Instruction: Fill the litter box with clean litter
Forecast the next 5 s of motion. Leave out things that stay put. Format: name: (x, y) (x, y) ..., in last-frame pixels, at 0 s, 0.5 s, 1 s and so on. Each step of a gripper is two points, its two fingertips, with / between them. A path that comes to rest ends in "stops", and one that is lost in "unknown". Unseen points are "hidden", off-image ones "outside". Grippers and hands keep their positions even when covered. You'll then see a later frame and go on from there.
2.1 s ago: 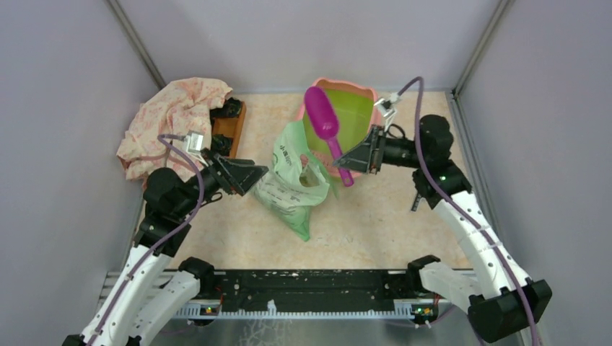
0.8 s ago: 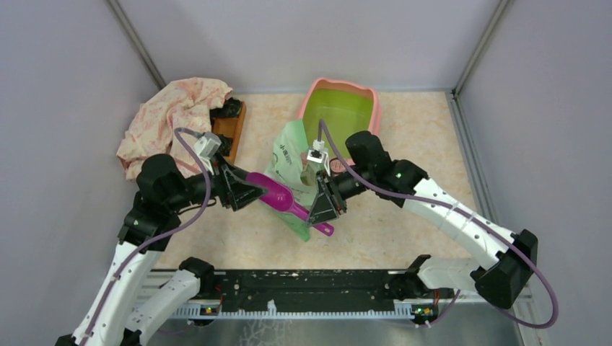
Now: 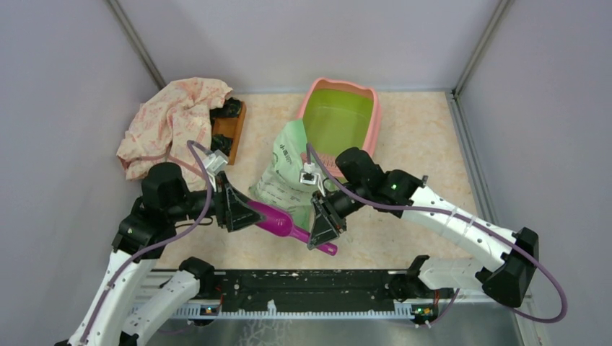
purple scoop: (285, 225) (285, 225) (284, 225) (288, 222) (291, 266) (284, 286) (283, 289) (285, 284) (286, 278) (272, 242) (280, 227)
robot's left gripper: (260, 206)/(266, 216) (258, 211)/(263, 218) (261, 215)/(263, 217) (264, 211)/(266, 212) (266, 205)/(268, 206) (253, 203)/(267, 205) (243, 202)/(262, 204) (243, 204)/(261, 206) (242, 194)/(259, 199) (242, 190)/(257, 205) (243, 196)/(255, 214)
robot's right gripper: (308, 245)/(309, 242) (309, 247)/(310, 243) (307, 244)/(308, 241) (308, 240)/(310, 235) (319, 220)/(326, 210) (315, 269)/(321, 256) (303, 292)/(307, 275) (300, 296)/(302, 280) (302, 283)/(303, 276) (283, 245)/(285, 239) (295, 239)/(297, 234)

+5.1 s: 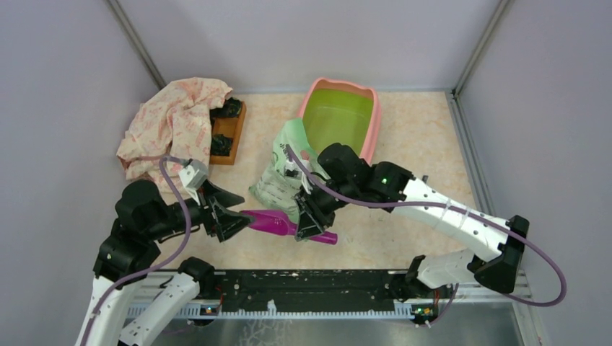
purple scoop: (282, 226) (283, 222) (285, 220) (292, 218) (300, 216) (298, 216) (294, 217) stops
robot's left gripper: (245, 199)/(256, 217) (256, 209)/(261, 221) (262, 213)/(262, 213) (270, 207)/(270, 207) (279, 209)/(279, 209) (277, 211)/(277, 211) (276, 215)/(276, 215) stops
robot's right gripper: (296, 236)/(299, 231) (298, 233)/(300, 227) (299, 236)/(300, 231) (310, 214)/(320, 197) (338, 212)/(355, 184) (334, 232)/(343, 200) (320, 231)/(325, 212) (323, 227)/(326, 214) (322, 228)/(325, 214) stops

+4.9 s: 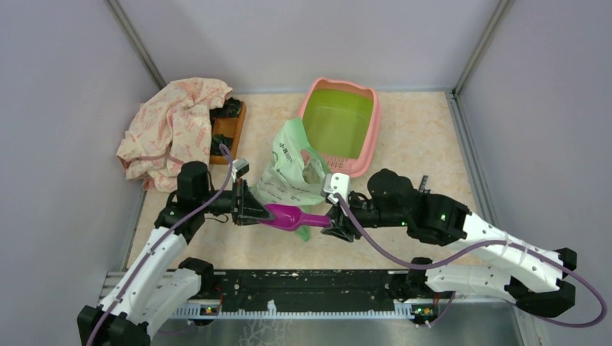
purple scoop: (294, 218) (294, 218) (295, 219) (301, 207) (321, 167) (340, 174) (327, 182) (321, 173) (320, 176) stops
robot's left gripper: (275, 217)/(275, 217) (275, 216)/(275, 216) (275, 216)/(276, 214) (260, 171)/(269, 167) (248, 136)/(259, 133) (253, 124)/(263, 124) (262, 136)/(270, 138) (263, 143)/(270, 144) (274, 151)/(280, 152) (283, 149)/(283, 149) (279, 158)/(279, 158)
robot's right gripper: (321, 229)/(323, 219) (320, 229)/(322, 218) (321, 226)/(322, 218) (328, 216)/(331, 208) (344, 166)/(350, 160) (354, 185)/(361, 180) (340, 190)/(346, 185) (330, 179)/(336, 175) (328, 183)/(334, 178) (331, 187)/(337, 183) (331, 188)/(336, 183)

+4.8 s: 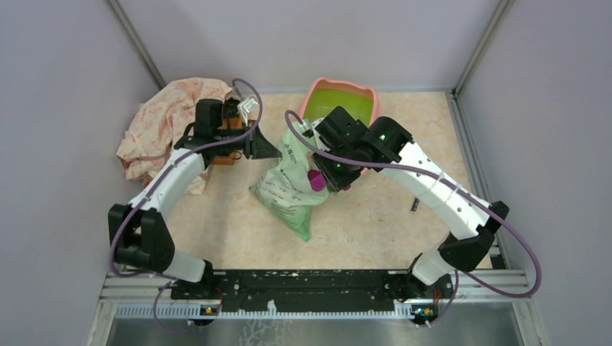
purple scoop: (322, 181) (321, 180) (320, 178) (319, 180) hidden hidden hidden hidden (290, 219) (300, 219) (309, 211)
green litter bag: (294, 183) (293, 182) (293, 183) (293, 185) (292, 187) (285, 188) (278, 196) (274, 203) (273, 201) (274, 199) (278, 194)
robot's left gripper: (282, 154)/(282, 154) (273, 161)/(274, 161) (269, 162)/(271, 163) (264, 162)/(266, 162) (263, 163)/(265, 163) (264, 155)/(271, 156) (257, 169)/(263, 170) (249, 187)/(255, 186) (254, 186)/(254, 186) (251, 186)/(252, 186) (251, 181)/(251, 181)
robot's right gripper: (331, 188)/(337, 183) (330, 187)/(336, 182) (319, 184)/(324, 179) (313, 186)/(318, 181) (313, 188)/(318, 183) (301, 198)/(305, 192) (289, 211)/(292, 205) (283, 220)/(286, 213) (294, 225)/(297, 219) (309, 227)/(313, 220) (323, 221)/(328, 215)

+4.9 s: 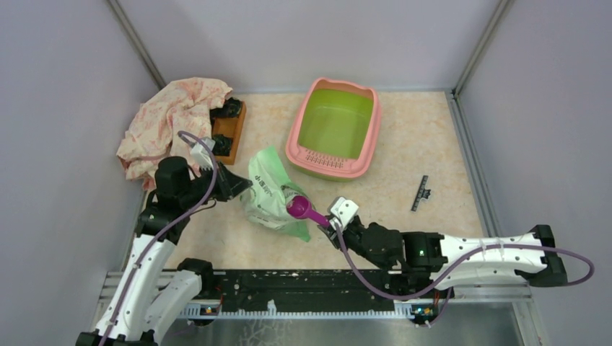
purple scoop: (307, 211) (316, 208) (306, 222) (304, 224) (307, 223) (311, 222) (316, 217) (322, 211) (329, 205) stops
portion of beige litter: hidden hidden hidden hidden hidden (293, 214) (296, 209) (301, 202) (306, 195) stops
robot's left gripper: (251, 182)/(251, 182) (252, 179)/(253, 179) (258, 177)/(266, 180) (266, 185)/(275, 189) (266, 189)/(266, 189) (259, 193)/(259, 193) (259, 190)/(259, 190) stops
robot's right gripper: (319, 223)/(324, 216) (328, 222)/(333, 216) (315, 233)/(320, 227) (311, 233)/(315, 227) (313, 234)/(317, 227) (322, 230)/(326, 223) (334, 228)/(339, 222) (344, 224)/(349, 218) (346, 221)/(351, 215) stops

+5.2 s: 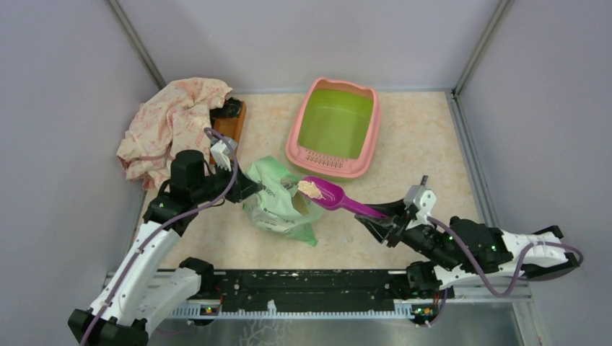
purple scoop: (334, 198) (365, 156) (354, 135) (346, 117) (345, 121) (349, 132) (351, 148) (345, 182) (338, 191) (324, 196) (314, 193)
portion of beige litter: (310, 189) (345, 143) (341, 126) (338, 111) hidden hidden (326, 134) (326, 134) (326, 134) (326, 134) hidden
robot's right gripper: (356, 212)/(361, 205) (381, 176)/(389, 172) (365, 157)/(374, 153) (353, 128)/(361, 125) (348, 122)/(354, 120) (351, 131)/(357, 129) (362, 145)/(368, 142) (361, 187)/(366, 183) (357, 187)/(361, 183) (330, 194)/(335, 189) (316, 194)/(321, 189)

